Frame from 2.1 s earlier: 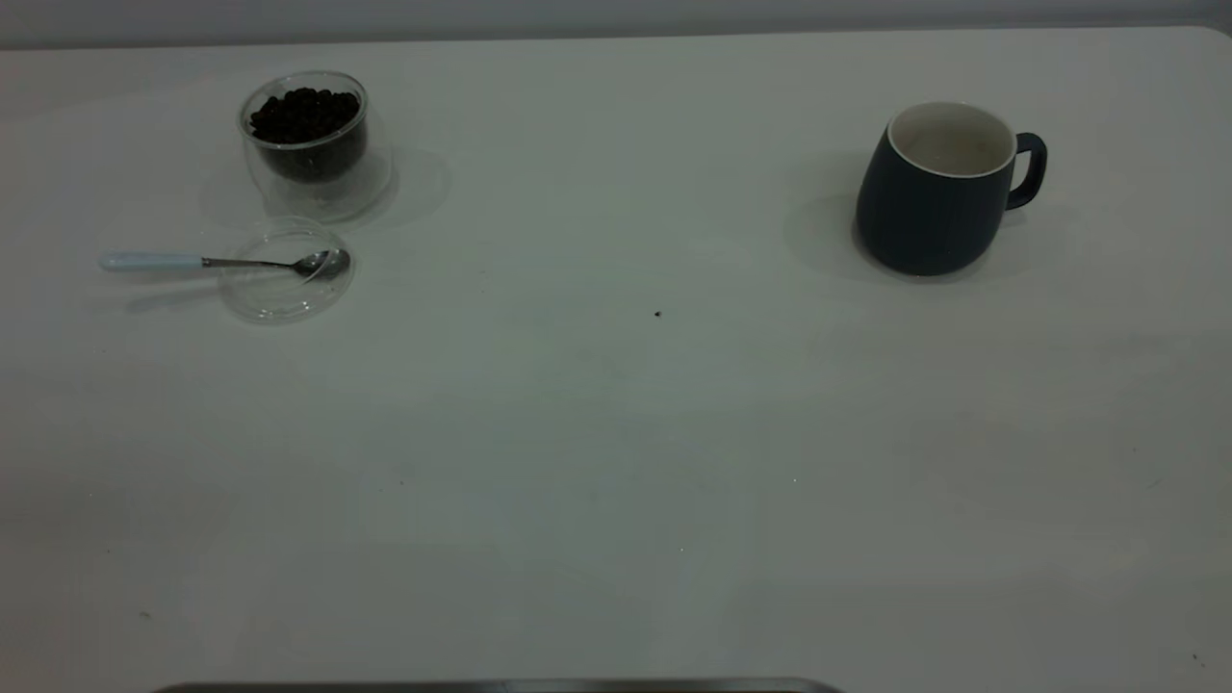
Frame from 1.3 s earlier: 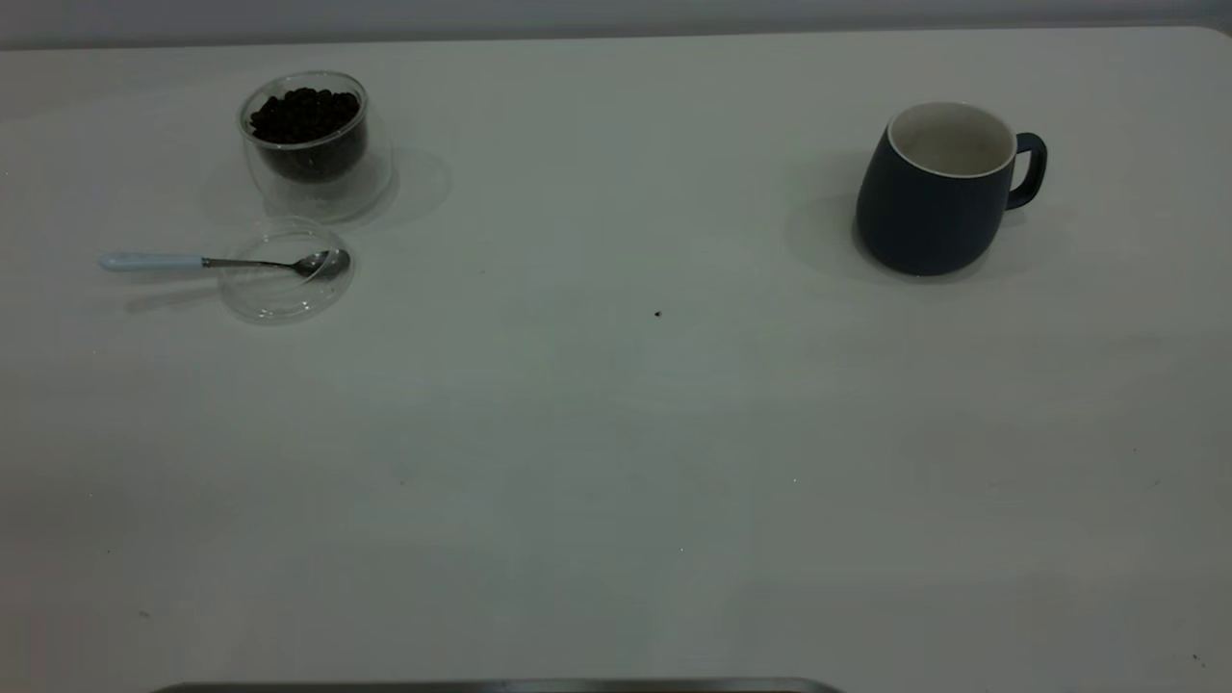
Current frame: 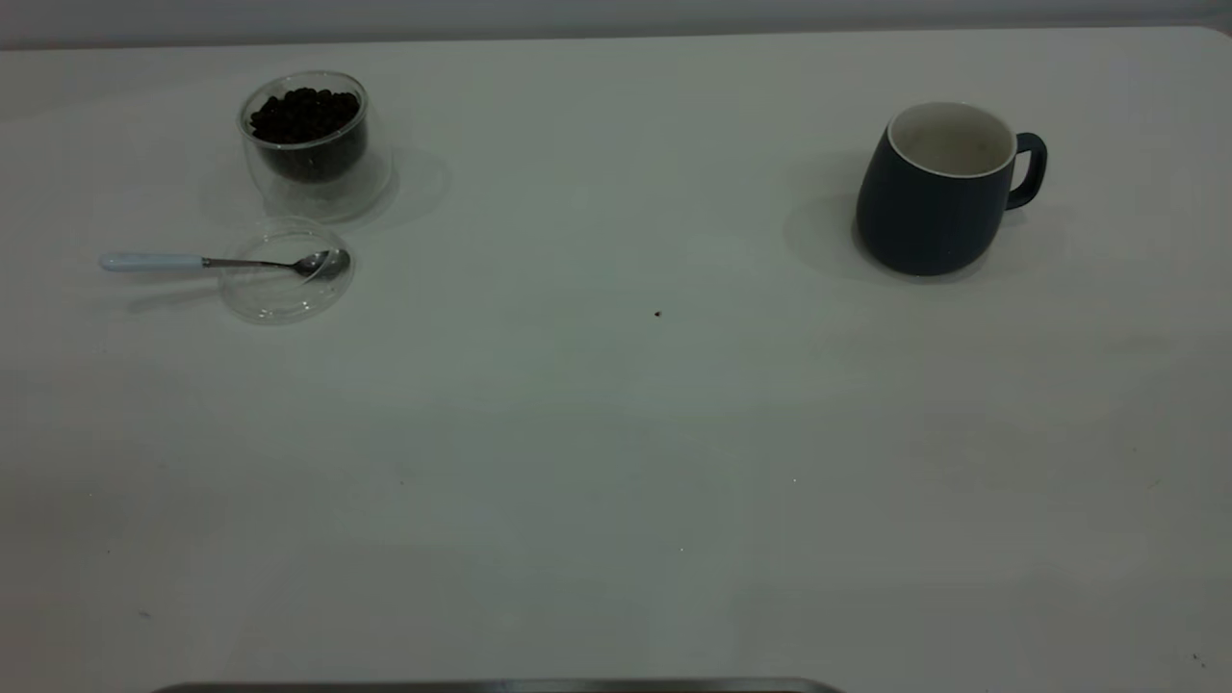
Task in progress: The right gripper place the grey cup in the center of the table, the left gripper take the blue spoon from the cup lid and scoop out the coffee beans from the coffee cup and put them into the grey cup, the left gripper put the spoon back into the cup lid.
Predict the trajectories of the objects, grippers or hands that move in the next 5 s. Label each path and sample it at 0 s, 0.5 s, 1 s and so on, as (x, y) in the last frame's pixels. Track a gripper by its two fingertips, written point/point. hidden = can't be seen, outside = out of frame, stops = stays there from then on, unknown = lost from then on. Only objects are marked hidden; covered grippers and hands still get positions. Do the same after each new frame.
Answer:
dark grey cup: (941, 187) (941, 187) (941, 187) (941, 187) (941, 186) (936, 181) (864, 192) (791, 202) (741, 208) (718, 208) (695, 208)
robot's right gripper: outside outside outside (1185, 206)/(1189, 162) (1109, 187)/(1103, 146) (1038, 200)/(1031, 161) (970, 196)/(966, 156) (867, 205)/(864, 164) (786, 203)/(787, 161) (776, 150)/(775, 106) (849, 34)/outside

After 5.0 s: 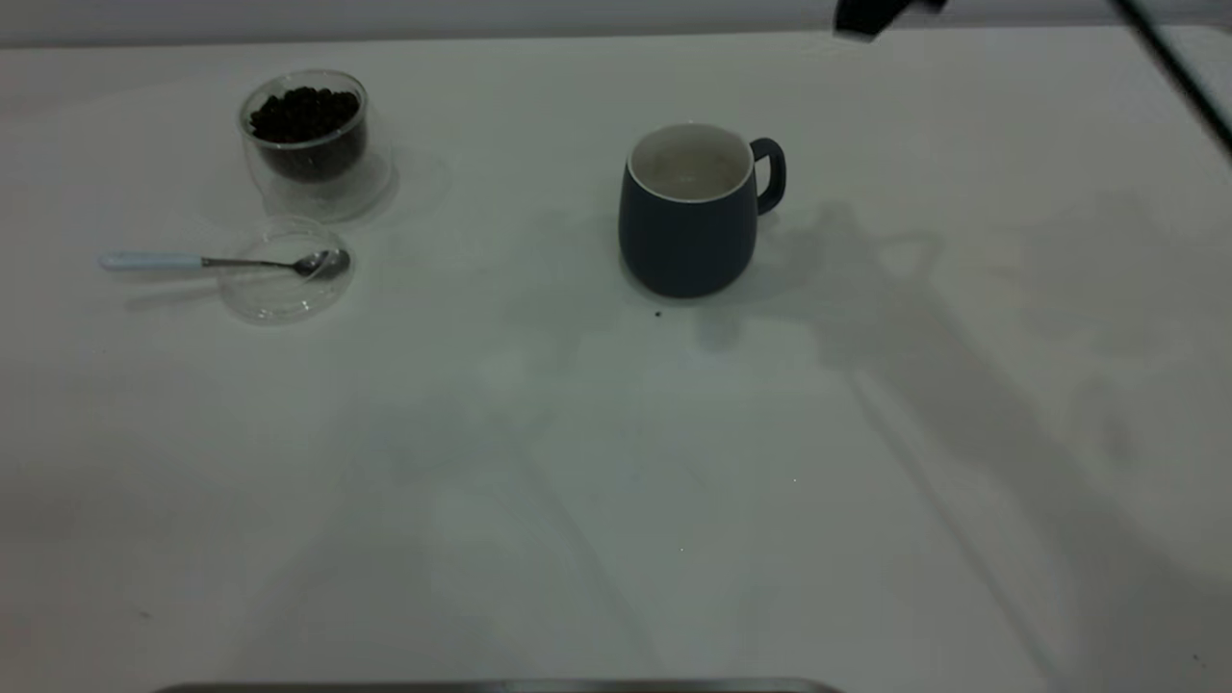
robot's right gripper: (859, 19)/outside outside outside outside outside outside outside stops

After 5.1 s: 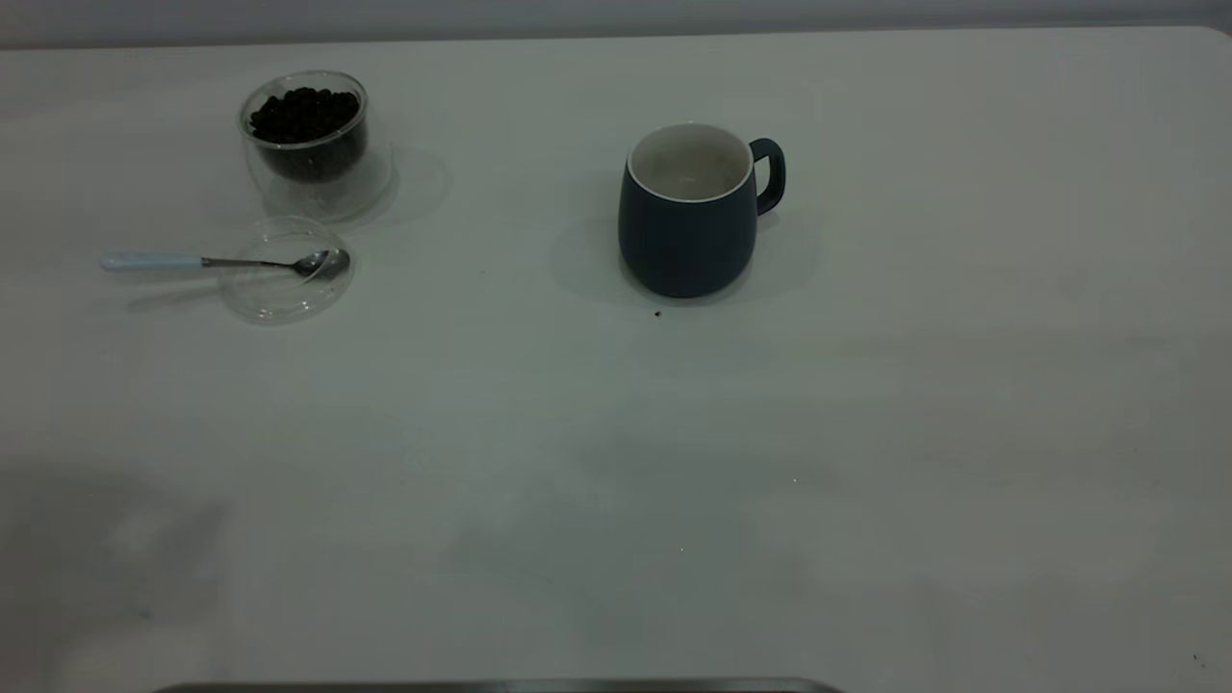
blue-handled spoon: (225, 262) (225, 262) (225, 262) (225, 262) (225, 262) (226, 261) (228, 258) (230, 256) (219, 243) (182, 208) (176, 157)
robot's left gripper: outside (87, 1)/outside outside outside/(8, 138) outside/(26, 233) (87, 300)/(102, 239) (149, 284)/(160, 229) (152, 269)/(156, 246) (152, 264)/(155, 253) (104, 229)/(107, 218) (12, 82)/(16, 73)

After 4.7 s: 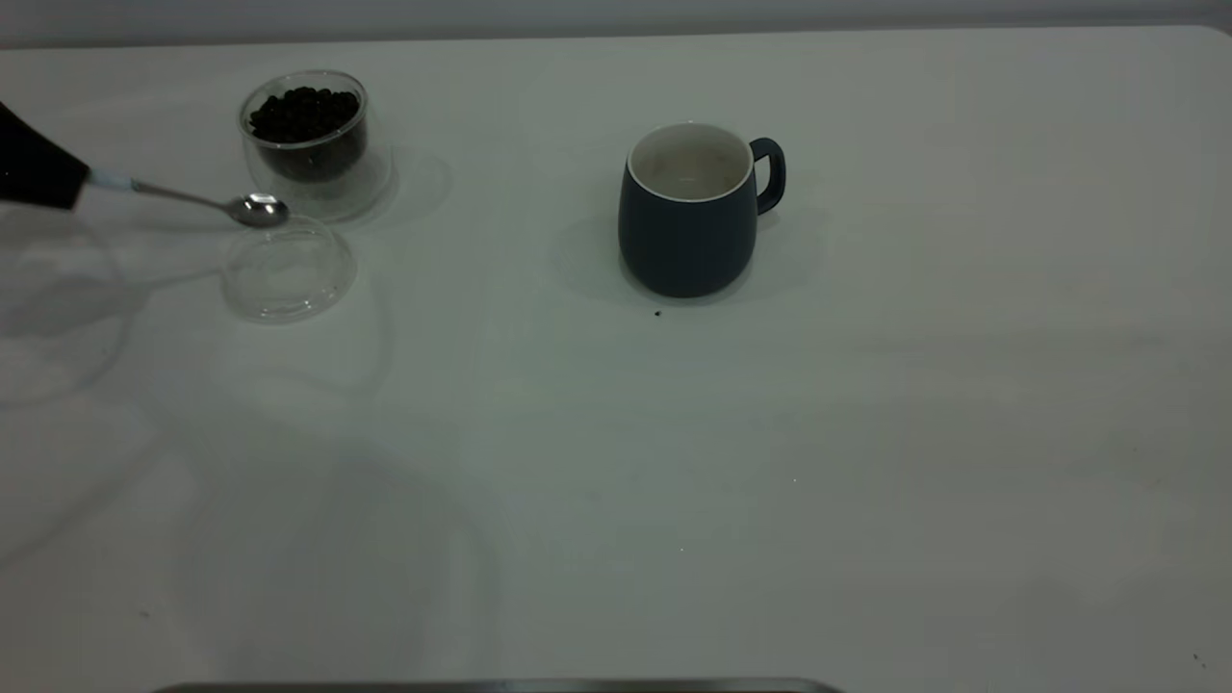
blue-handled spoon: (166, 193) (185, 128) (204, 64) (205, 36) (212, 60) (223, 82) (222, 89) (227, 108) (235, 122) (235, 124) (252, 128)
robot's left gripper: (68, 180)/(71, 170) outside outside (106, 11)/(112, 11) (127, 48)/(134, 50) (147, 56)/(155, 55) (141, 73)/(149, 70) (156, 97)/(165, 90) (160, 107)/(170, 97) (162, 109)/(171, 98) (178, 122)/(187, 109)

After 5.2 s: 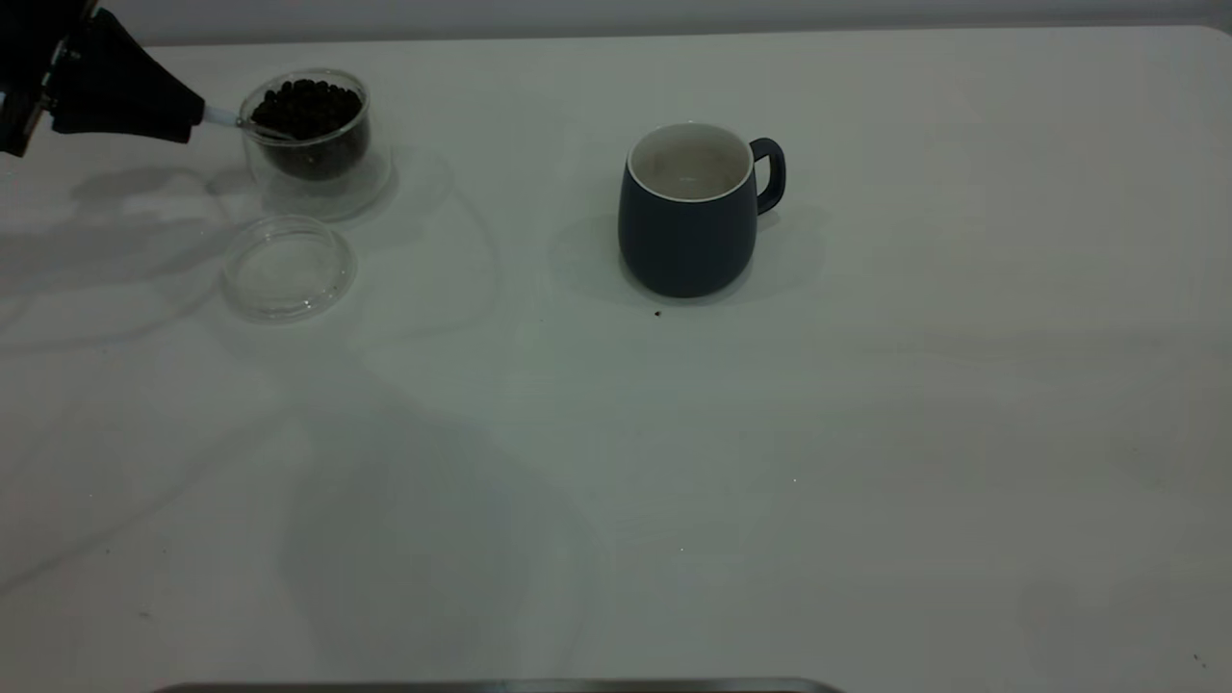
blue-handled spoon: (260, 129) (215, 120) (206, 100) (197, 96) (198, 73) (208, 69) (252, 58) (350, 43) (393, 50) (529, 79) (576, 91)
spoonful of coffee beans: (314, 123) (308, 123) (306, 114) (302, 108) (304, 83) (314, 79) (358, 69) (454, 58) (497, 65) (631, 101) (678, 117)
single coffee bean: (325, 117) (320, 117) (318, 110) (314, 104) (316, 79) (325, 75) (372, 65) (546, 255) (581, 366) stops
robot's left gripper: (189, 115)/(197, 102) (128, 112)/(134, 98) (125, 95)/(129, 80) (112, 92)/(116, 76) (109, 74)/(111, 58) (119, 69)/(121, 53) (176, 58)/(178, 42) (271, 44)/(274, 28) (321, 49)/(325, 33) (455, 73)/(460, 57) (508, 86)/(514, 73)

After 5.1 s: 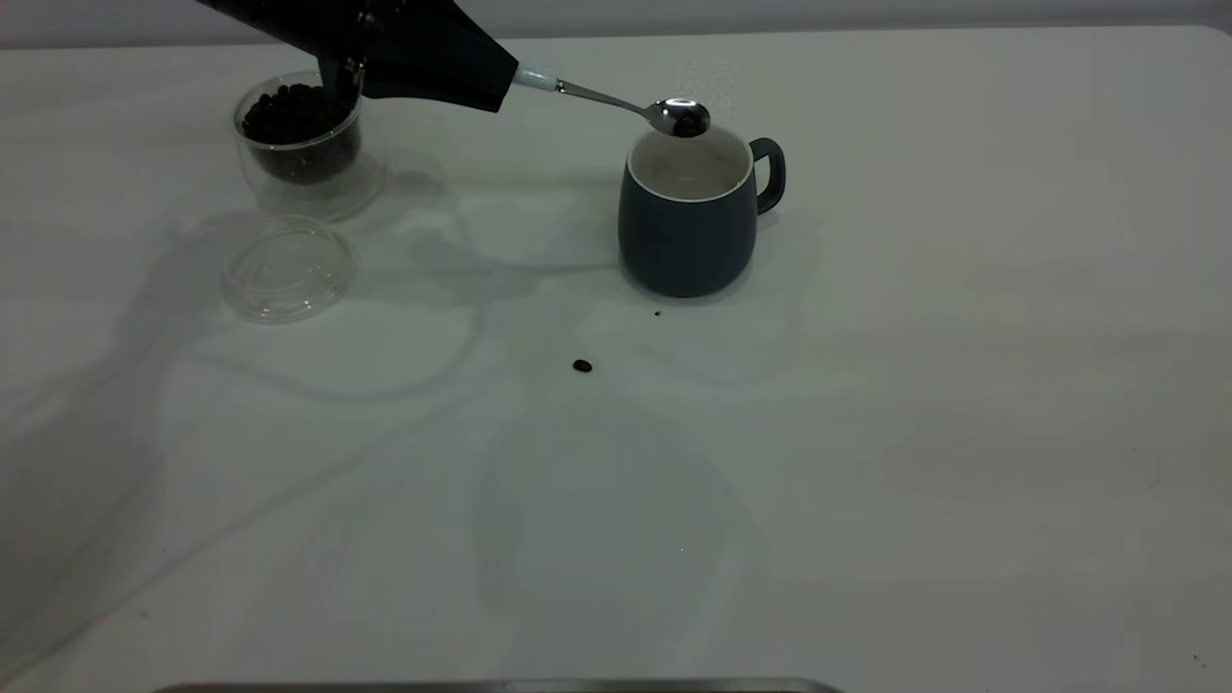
blue-handled spoon: (587, 94) (576, 92) (408, 75) (244, 62) (186, 110) (200, 198) (192, 207) (189, 200) (198, 208) stops
spoonful of coffee beans: (689, 121) (678, 146) hidden hidden hidden hidden hidden hidden hidden hidden hidden
robot's left gripper: (507, 86)/(513, 75) (505, 83)/(508, 82) (395, 25)/(398, 17) (147, 43)/(153, 32) (83, 87)/(90, 77) (111, 203)/(117, 193) (116, 198)/(121, 187) (69, 207)/(74, 196) (113, 196)/(118, 185) stops

